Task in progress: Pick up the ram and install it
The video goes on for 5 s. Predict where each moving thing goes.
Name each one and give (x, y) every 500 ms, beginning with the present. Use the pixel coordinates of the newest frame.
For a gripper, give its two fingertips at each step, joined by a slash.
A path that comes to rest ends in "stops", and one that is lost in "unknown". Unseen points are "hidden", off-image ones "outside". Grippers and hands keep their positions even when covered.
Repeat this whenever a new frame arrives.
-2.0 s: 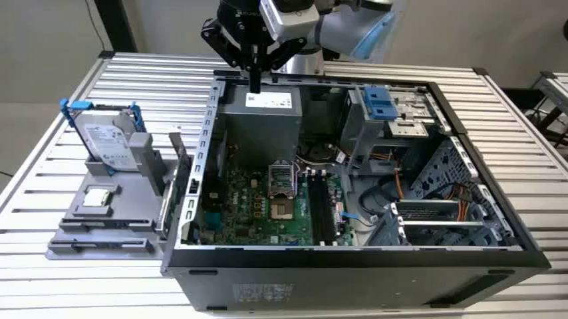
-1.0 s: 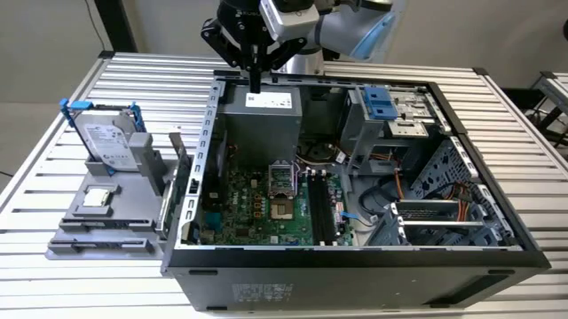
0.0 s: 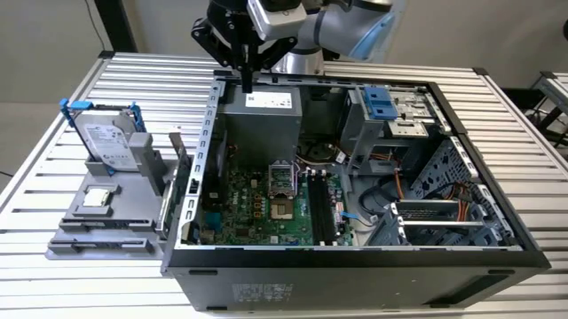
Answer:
gripper: (248, 89)/(248, 89) (241, 89)/(241, 89) (233, 89)/(233, 89) (225, 89)/(225, 89) (217, 88)/(217, 88) (208, 88)/(208, 88) (198, 88)/(198, 88) (188, 87)/(188, 87) (177, 87)/(177, 87) (168, 87)/(168, 87) (160, 86)/(160, 86)

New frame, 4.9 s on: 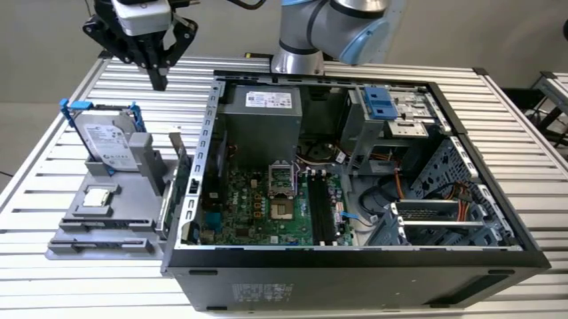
gripper: (161, 87)/(161, 87) (153, 86)/(153, 86) (144, 86)/(144, 86) (135, 85)/(135, 85) (125, 85)/(125, 85) (115, 84)/(115, 84) (106, 84)/(106, 84) (97, 83)/(97, 83) (87, 83)/(87, 83) (80, 82)/(80, 82) (76, 82)/(76, 82)

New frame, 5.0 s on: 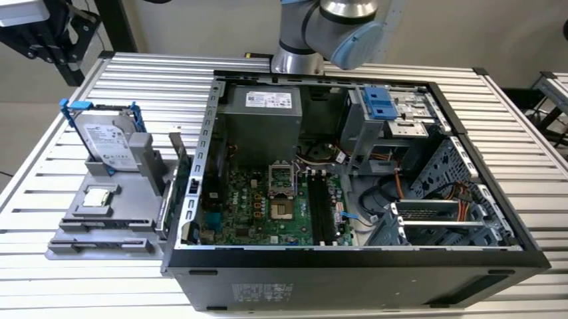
gripper: (76, 82)/(76, 82) (76, 82)/(76, 82) (76, 82)/(76, 82) (74, 84)/(74, 84) (71, 88)/(71, 88) (67, 93)/(67, 93) (63, 100)/(63, 100) (58, 107)/(58, 107) (52, 115)/(52, 115) (46, 124)/(46, 124) (41, 131)/(41, 131)

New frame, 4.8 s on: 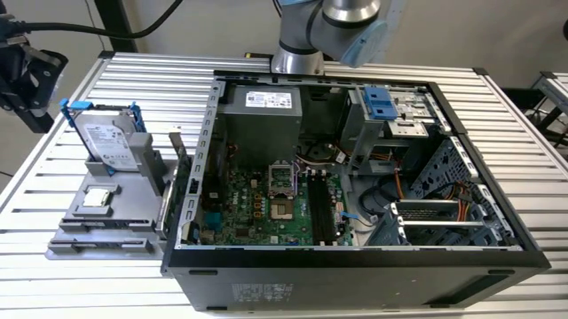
gripper: (43, 128)/(43, 128) (39, 135)/(39, 135) (35, 141)/(35, 141) stops

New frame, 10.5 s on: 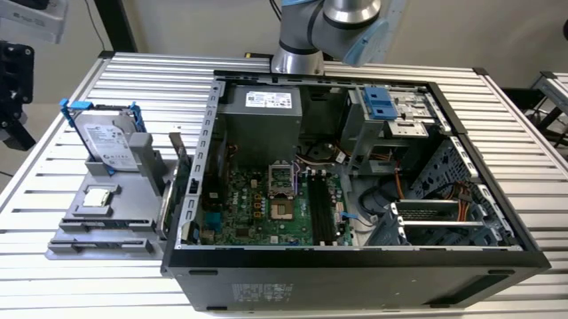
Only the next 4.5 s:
gripper: (22, 145)/(22, 145) (22, 146)/(22, 146) (23, 147)/(23, 147) (26, 148)/(26, 148) (28, 148)/(28, 148) (28, 148)/(28, 148) (28, 148)/(28, 148) (36, 113)/(3, 172) stops

